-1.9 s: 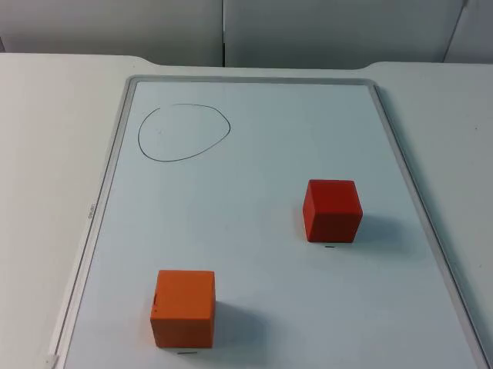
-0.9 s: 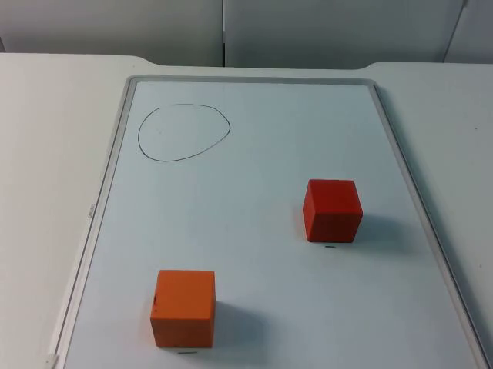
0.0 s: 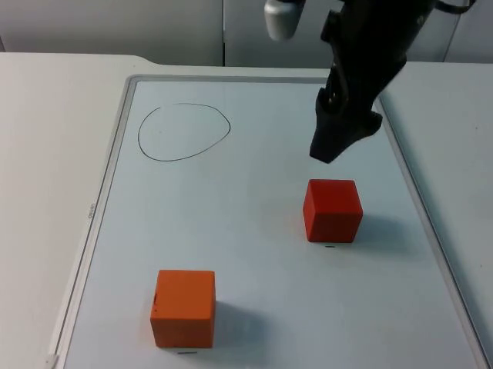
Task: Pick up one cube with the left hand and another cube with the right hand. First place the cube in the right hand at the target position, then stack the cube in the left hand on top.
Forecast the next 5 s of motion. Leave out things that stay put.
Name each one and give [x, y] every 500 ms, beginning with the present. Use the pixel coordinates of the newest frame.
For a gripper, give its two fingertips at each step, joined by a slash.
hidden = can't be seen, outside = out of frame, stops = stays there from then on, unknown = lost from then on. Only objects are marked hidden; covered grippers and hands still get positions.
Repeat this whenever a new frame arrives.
red cube: [333, 211] [333, 211] [334, 207] [355, 124] [387, 3] hidden hidden hidden hidden hidden hidden
left gripper: outside outside outside outside outside outside outside outside outside [104, 240]/[205, 248] [111, 250]/[214, 260]
right gripper: [320, 159]/[327, 124] [333, 218]/[337, 171] [331, 228]/[338, 184] [348, 148]/[360, 116] [376, 19]/[391, 2] outside outside outside outside outside outside

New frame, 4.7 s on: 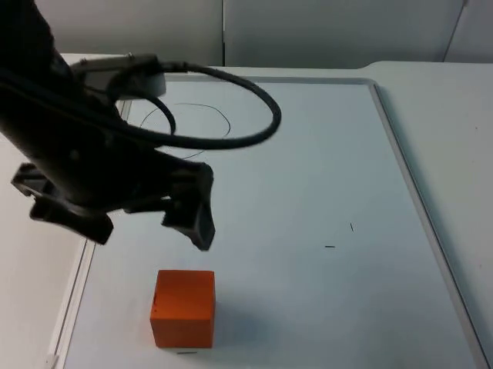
orange cube: [183, 308] [183, 308] [183, 308] [183, 308] [178, 278] [172, 249] hidden hidden hidden hidden hidden
left gripper: [104, 240]/[205, 248] [115, 257]/[220, 268] [125, 275]/[233, 289] [129, 295]/[234, 311] [131, 271]/[224, 289] [132, 248]/[214, 266] outside outside outside outside outside

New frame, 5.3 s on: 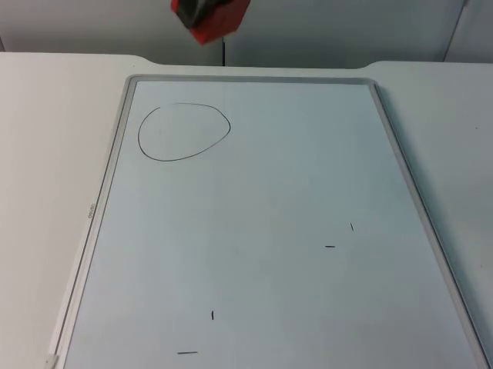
red cube: [211, 11] [204, 51] [198, 91] [192, 123] [191, 121] stops
right gripper: [186, 25]/[225, 5] [183, 66]/[219, 45] [180, 106]/[212, 85] [178, 138]/[207, 117] [177, 137]/[206, 115] [175, 135]/[205, 114] [173, 136]/[207, 112] [169, 138]/[210, 111] [167, 132]/[210, 105] outside outside

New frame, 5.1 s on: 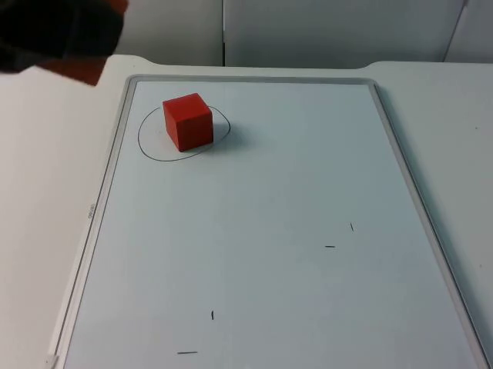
orange cube: [77, 35] [116, 39] [156, 43] [186, 49] [179, 62] [172, 75] [177, 85] [184, 91] stops
left gripper: [42, 37]/[110, 46] [88, 40]/[147, 53] [134, 42]/[184, 60] [170, 47]/[212, 68] [164, 59]/[204, 80] [158, 72]/[196, 93] [160, 83]/[201, 105] [161, 87]/[210, 114] [161, 64]/[222, 92] outside outside

